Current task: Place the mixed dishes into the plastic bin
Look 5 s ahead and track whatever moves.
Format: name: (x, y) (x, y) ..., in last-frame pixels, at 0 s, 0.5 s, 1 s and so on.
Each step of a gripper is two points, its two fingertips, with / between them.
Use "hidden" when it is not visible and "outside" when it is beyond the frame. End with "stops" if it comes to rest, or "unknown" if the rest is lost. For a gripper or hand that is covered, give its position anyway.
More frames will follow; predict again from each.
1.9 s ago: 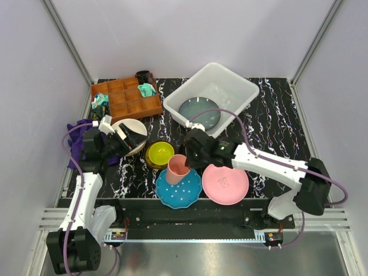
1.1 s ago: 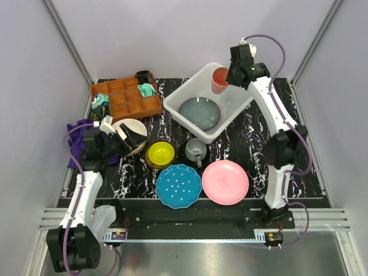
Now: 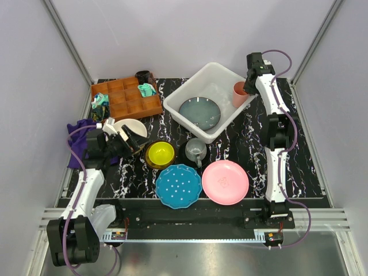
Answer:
robot's left gripper: (139, 147)/(148, 139) (139, 147)/(148, 139) (139, 148)/(149, 140) (142, 157)/(153, 152) (147, 177)/(160, 171) (148, 184)/(162, 177) (150, 185)/(162, 178) (154, 183)/(163, 179) (157, 184)/(161, 182) (159, 183)/(160, 183) (155, 186)/(156, 186)
robot's right gripper: (251, 94)/(251, 94) (246, 90)/(256, 94) (253, 72)/(264, 78) (228, 106)/(240, 111) (224, 125)/(235, 129) (223, 126)/(235, 131) (223, 128)/(234, 132) (222, 129)/(234, 133) (222, 131)/(233, 135) (221, 132)/(233, 137) (221, 135)/(233, 140)

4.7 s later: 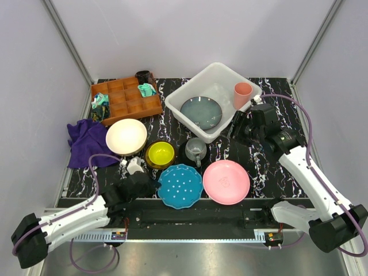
blue polka-dot plate: (180, 186) (178, 188) (175, 189) (176, 188) (176, 186) (176, 183) (176, 182) (176, 180) (176, 178) stops
robot's left gripper: (159, 184)/(159, 184) (154, 187)/(155, 187) (154, 186)/(154, 186) (155, 185)/(155, 185) (154, 183)/(155, 183) (155, 181)/(155, 181) (154, 179)/(154, 179) (154, 177)/(154, 177) (154, 177)/(155, 177) (154, 178)/(154, 177) (154, 175)/(161, 171)
robot's right gripper: (221, 133)/(233, 138) (220, 137)/(232, 141) (206, 163)/(218, 165) (199, 183)/(210, 185) (199, 190)/(210, 192) (193, 188)/(204, 190) (190, 185)/(200, 187) (186, 184)/(196, 185) (185, 180)/(191, 181) (186, 179)/(189, 180) (186, 175)/(189, 175)

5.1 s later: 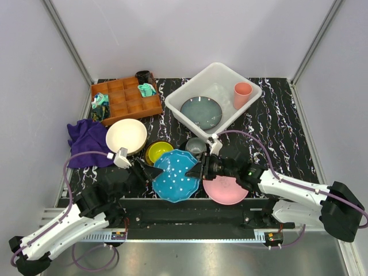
blue polka-dot plate: (176, 175) (178, 174) (184, 158) (197, 126) (209, 102) (208, 93) (205, 100) (203, 103) stops
robot's right gripper: (186, 174)/(189, 175) (188, 173)/(191, 173) (194, 160)/(197, 161) (202, 133)/(204, 134) (218, 105)/(221, 107) (216, 95)/(219, 97) (214, 101)/(216, 103) (211, 104)/(214, 106) (209, 105)/(211, 107) (209, 105)/(211, 107) (206, 103)/(212, 108)

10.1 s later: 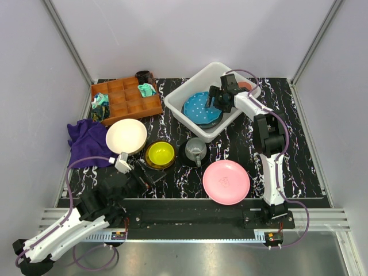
robot's right gripper: (206, 107)/(219, 111) (205, 108)/(218, 112) (206, 108)/(219, 111) (207, 108)/(220, 111) (206, 108)/(220, 112) (207, 109)/(221, 112) (207, 108)/(222, 111) (207, 110)/(221, 113) (207, 109)/(221, 113) (211, 108)/(226, 111) (214, 90)/(230, 94)

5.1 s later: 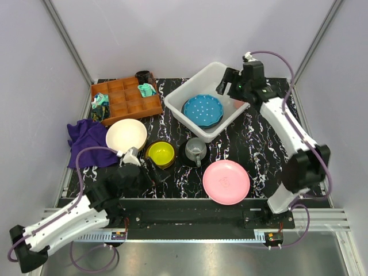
pink plate: (226, 182) (226, 182) (226, 182) (227, 182) (229, 183) (231, 183) (231, 184) (232, 185) (232, 188) (230, 189) (216, 163)
robot's left gripper: (155, 180)/(169, 174) (172, 179)/(188, 177) (192, 184)/(208, 182) (202, 184)/(212, 182) (208, 186)/(211, 186) (207, 188)/(210, 188) (207, 187)/(210, 187) (210, 187)/(213, 186) (210, 188)/(210, 188) (208, 187)/(208, 187) (196, 171)/(196, 171)
robot's right gripper: (217, 90)/(233, 94) (228, 119)/(244, 124) (232, 142)/(247, 148) (232, 143)/(247, 149) (232, 143)/(247, 149) (231, 143)/(246, 149) (231, 142)/(246, 148) (231, 142)/(246, 148) (231, 142)/(246, 148) (231, 141)/(246, 147) (241, 124)/(258, 131)

